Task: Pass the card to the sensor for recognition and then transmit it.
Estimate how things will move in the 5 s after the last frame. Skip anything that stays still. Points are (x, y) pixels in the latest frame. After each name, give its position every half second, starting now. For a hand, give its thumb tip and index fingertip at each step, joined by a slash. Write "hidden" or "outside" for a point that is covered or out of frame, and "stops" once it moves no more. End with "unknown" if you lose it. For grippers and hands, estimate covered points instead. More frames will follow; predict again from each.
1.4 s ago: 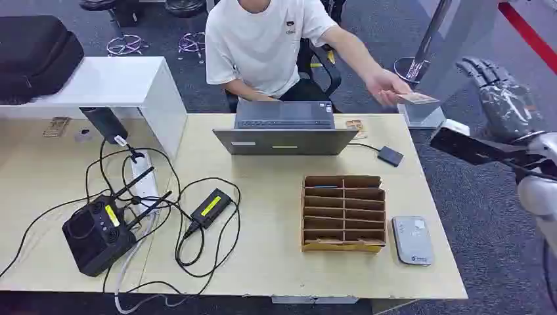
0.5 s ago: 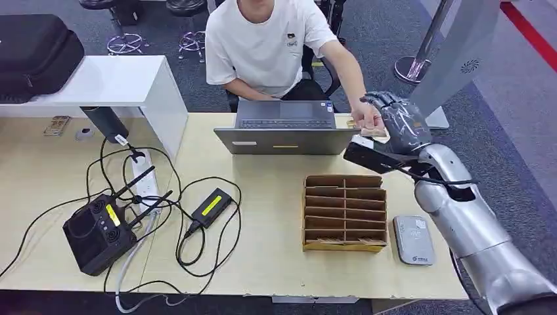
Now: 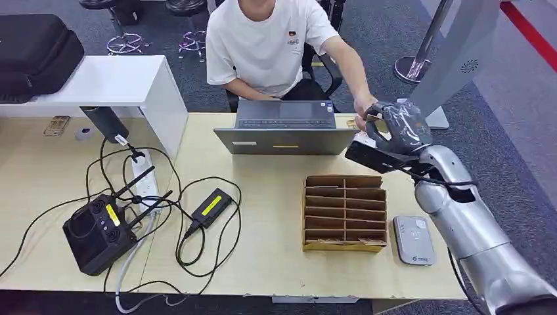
beige printed card: (379, 130) (411, 174) (442, 219) hidden hidden hidden hidden hidden hidden hidden hidden
five-fingered robot hand: (370, 127)/(366, 115) (397, 170)/(393, 160) (425, 213)/(420, 205) (446, 246)/(440, 238) (444, 241)/(439, 233) (426, 230)/(423, 222) (423, 233)/(419, 226) (421, 236)/(417, 229) (430, 238)/(426, 231) (428, 238)/(424, 231) (417, 240)/(413, 233)
human hand on the right: (363, 126)/(372, 127) (335, 114)/(341, 117) (307, 102)/(309, 107) (294, 97)/(295, 103) stops

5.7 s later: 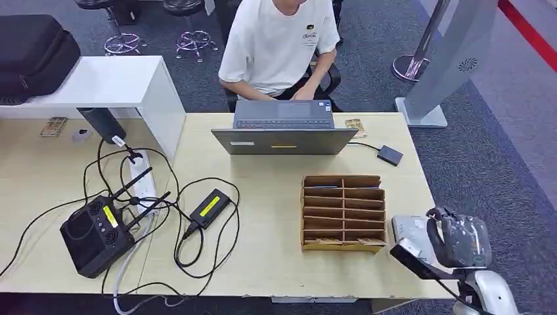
beige printed card: hidden (480, 84) (416, 79) (393, 78) (361, 124) (358, 127) stops
five-fingered robot hand: (431, 221)/(427, 213) (469, 95)/(466, 87) (422, 71)/(421, 58) (395, 84)/(398, 62) (385, 102)/(396, 45) (384, 165)/(404, 112) (384, 231)/(413, 185) (368, 253)/(395, 205) (352, 268)/(375, 219) (341, 264)/(357, 215) (349, 258)/(363, 211)
human hand on the right: (293, 97)/(294, 103) (297, 93)/(301, 99) (394, 59)/(390, 76) (400, 73)/(390, 80) (356, 117)/(365, 125) (350, 122)/(362, 128) (347, 123)/(360, 128) (339, 110)/(347, 114) (330, 96)/(334, 101) (328, 90)/(331, 94) (324, 88)/(327, 93)
human hand on the left: (285, 99)/(288, 106) (282, 100)/(286, 106) (282, 99)/(285, 106) (283, 99)/(285, 106) (284, 99)/(287, 105) (284, 99)/(287, 105) (284, 99)/(287, 105) (283, 99)/(285, 105) (280, 99)/(282, 105) (274, 99)/(274, 106) (281, 96)/(281, 103)

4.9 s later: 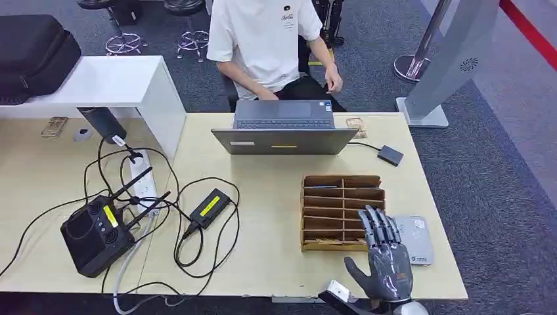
tan printed card: (370, 242) (370, 242) (370, 242) (370, 242) (370, 242) (370, 242) (371, 245) (372, 251) (381, 228) (400, 166) (401, 92)
brown cardboard slotted organizer: (344, 213) (344, 213) (344, 213) (344, 213) (344, 213) (344, 213) (346, 218) (349, 226) (348, 230) stops
five-fingered robot hand: (346, 258)/(360, 211) (366, 258)/(383, 212) (364, 260)/(383, 215) (362, 262)/(382, 217) (363, 263)/(384, 219) (362, 263)/(382, 220) (367, 257)/(374, 233) (375, 251)/(372, 244) (384, 225)/(383, 217) (403, 164)/(406, 153) (404, 91)/(407, 76)
human hand on the right: (328, 88)/(331, 92) (298, 91)/(304, 99) (288, 95)/(291, 101) (284, 95)/(287, 101) (284, 95)/(287, 101) (284, 95)/(287, 101) (284, 95)/(287, 101) (284, 95)/(287, 101) (285, 93)/(288, 100) (288, 87)/(288, 97) (316, 82)/(324, 89)
human hand on the left: (278, 97)/(278, 104) (304, 86)/(306, 97) (292, 94)/(293, 99) (288, 94)/(290, 100) (285, 97)/(288, 102) (285, 97)/(288, 102) (285, 97)/(288, 102) (285, 97)/(288, 102) (285, 97)/(287, 102) (282, 98)/(285, 104) (279, 99)/(283, 105)

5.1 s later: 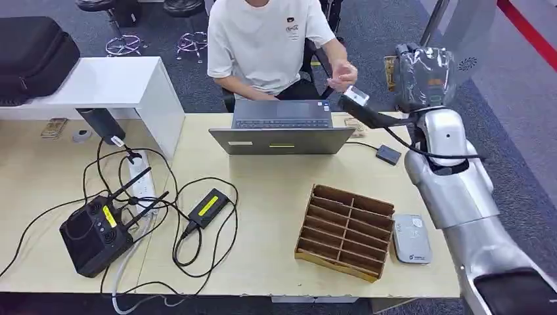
beige printed card: (356, 128) (356, 128) (356, 128) (356, 128) (356, 128) (356, 128) (356, 128) (354, 125) (351, 120) (350, 116) (350, 114)
tan printed card: (396, 74) (356, 71) (345, 99) (351, 110) (358, 120) (358, 124) (355, 124) (352, 123) (350, 118) (350, 115) (350, 113)
five-fingered robot hand: (399, 73)/(400, 57) (357, 78)/(354, 61) (343, 115)/(351, 40) outside outside outside outside outside outside outside outside
human hand on the right: (329, 81)/(342, 85) (352, 77)/(352, 90) (345, 89)/(352, 91) (349, 104)/(358, 109) (353, 120)/(365, 127) (352, 125)/(366, 133) (347, 124)/(364, 131) (344, 120)/(360, 130) (342, 116)/(360, 123) (340, 114)/(357, 117) (341, 115)/(356, 115)

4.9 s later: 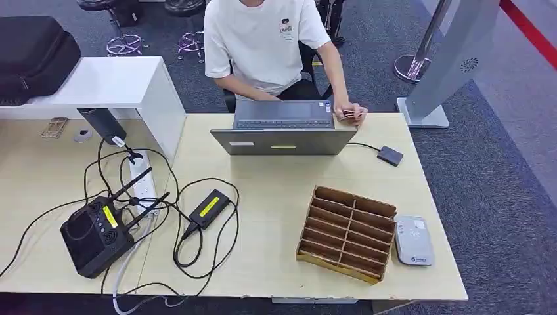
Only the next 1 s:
human hand on the right: (340, 116)/(356, 117) (346, 113)/(355, 110) (343, 111)/(350, 107)

